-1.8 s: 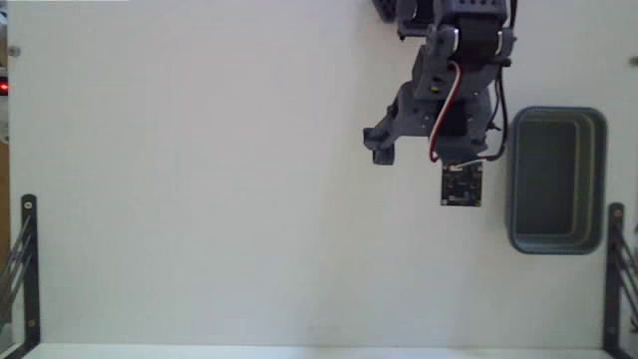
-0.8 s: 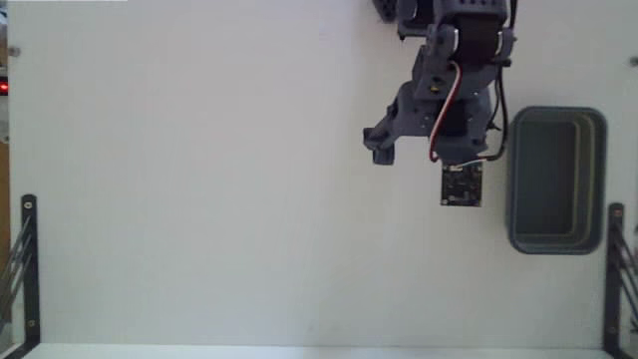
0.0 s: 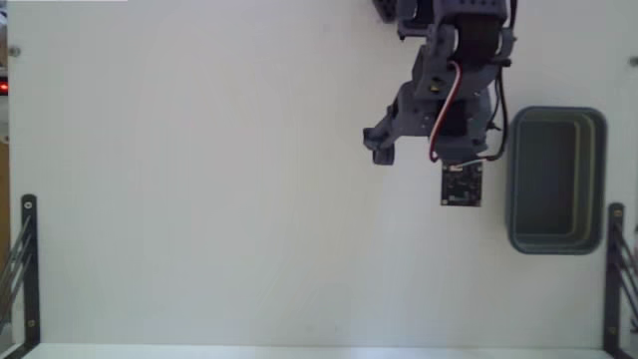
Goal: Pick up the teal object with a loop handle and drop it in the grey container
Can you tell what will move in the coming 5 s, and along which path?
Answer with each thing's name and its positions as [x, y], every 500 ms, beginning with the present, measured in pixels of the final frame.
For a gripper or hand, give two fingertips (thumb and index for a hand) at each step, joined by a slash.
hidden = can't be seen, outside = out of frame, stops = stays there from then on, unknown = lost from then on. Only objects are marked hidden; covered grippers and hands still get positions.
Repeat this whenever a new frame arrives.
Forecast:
teal object with loop handle: hidden hidden [233, 22] [273, 152] [299, 231] stops
hand: outside outside [259, 14]/[204, 26] [294, 139]/[249, 170] outside outside outside outside outside outside outside

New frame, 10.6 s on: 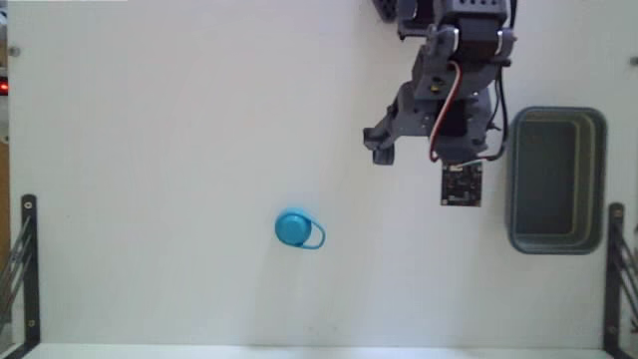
gripper: [432, 149]/[430, 67] [427, 149]/[428, 67] [401, 145]/[415, 66] [377, 139]/[404, 64] [372, 137]/[401, 63] [372, 137]/[401, 63] [368, 146]/[397, 72] [346, 193]/[377, 118] [336, 199]/[369, 124] [328, 195]/[365, 122] [327, 197]/[363, 124]

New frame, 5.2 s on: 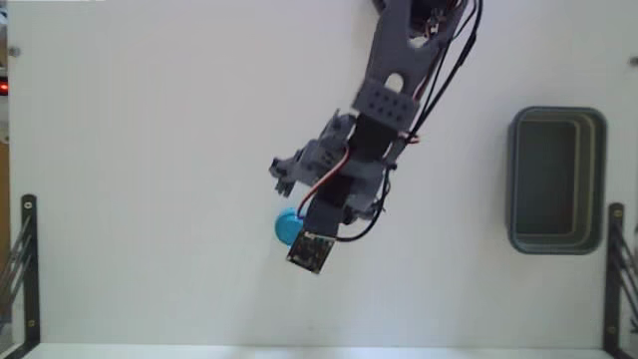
gripper: [322, 205]/[359, 131] [312, 225]/[349, 152] [304, 241]/[341, 168] [302, 245]/[339, 172] [302, 245]/[339, 172] [302, 246]/[338, 174] [302, 245]/[338, 173] stops

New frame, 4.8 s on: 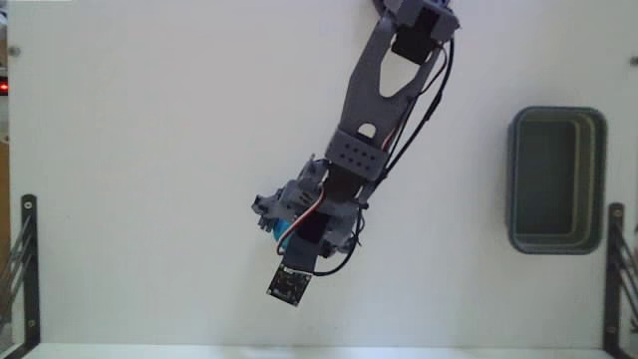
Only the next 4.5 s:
gripper: [302, 243]/[337, 174] [302, 243]/[337, 173] [302, 243]/[336, 175] [301, 243]/[334, 178] [301, 243]/[333, 181] [301, 243]/[331, 185] [301, 243]/[329, 187] [301, 243]/[329, 188] [301, 244]/[327, 192] [300, 244]/[325, 196]

